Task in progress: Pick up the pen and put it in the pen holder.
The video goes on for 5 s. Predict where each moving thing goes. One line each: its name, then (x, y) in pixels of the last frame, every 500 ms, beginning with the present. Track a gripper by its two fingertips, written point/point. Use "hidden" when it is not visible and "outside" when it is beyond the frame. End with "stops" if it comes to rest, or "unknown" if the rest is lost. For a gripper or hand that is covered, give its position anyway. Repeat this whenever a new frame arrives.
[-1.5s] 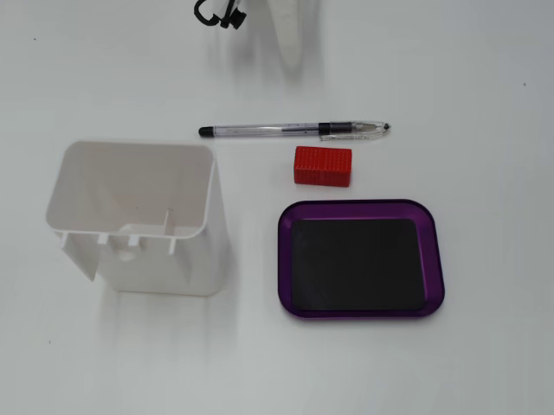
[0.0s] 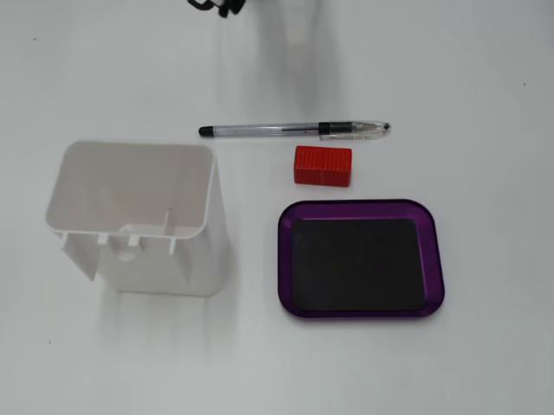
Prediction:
clear pen with black grip: (295, 131) (295, 131) (295, 131) (295, 131) (295, 129) (294, 119) (293, 99) (336, 66) (391, 29) (280, 125) (255, 189)
white robot gripper: outside outside (304, 146)/(303, 111) (305, 146)/(303, 113) (304, 140)/(304, 114) (303, 129)/(303, 113) (303, 109)/(303, 97) (343, 75)/(344, 63) (393, 38)/(395, 26) (258, 131)/(279, 119) (232, 195)/(258, 182)

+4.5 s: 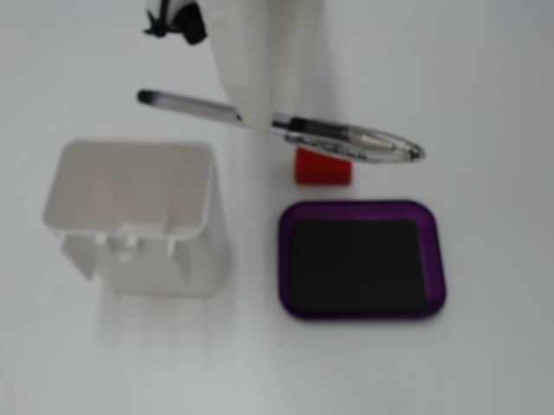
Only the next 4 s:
clear pen with black grip: (280, 125) (255, 189) (203, 190) (185, 196) (185, 212) (185, 218) stops
white robot gripper: (258, 131)/(279, 119) (232, 195)/(258, 182) (180, 197)/(207, 187) (154, 182)/(188, 173) (128, 143)/(179, 135) outside outside outside (275, 72)/(279, 67)

